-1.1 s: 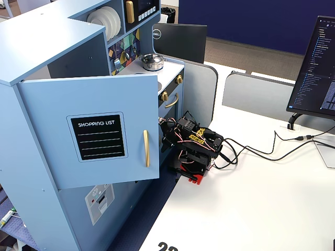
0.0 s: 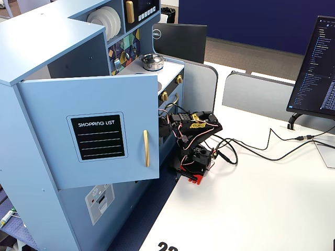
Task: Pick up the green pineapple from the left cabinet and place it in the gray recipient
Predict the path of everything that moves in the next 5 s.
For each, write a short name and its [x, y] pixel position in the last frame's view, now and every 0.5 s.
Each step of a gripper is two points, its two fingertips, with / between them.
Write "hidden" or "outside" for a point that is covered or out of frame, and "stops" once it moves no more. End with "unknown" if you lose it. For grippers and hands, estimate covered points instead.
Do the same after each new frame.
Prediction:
black robot gripper: [145, 145]/[146, 143] [129, 142]/[132, 133] [119, 145]/[122, 134] [114, 145]/[117, 137] [120, 143]/[122, 138] [135, 126]/[138, 120] [137, 99]/[139, 93] [122, 87]/[126, 83] [117, 91]/[125, 81] [137, 88]/[141, 82] [146, 113]/[149, 108]

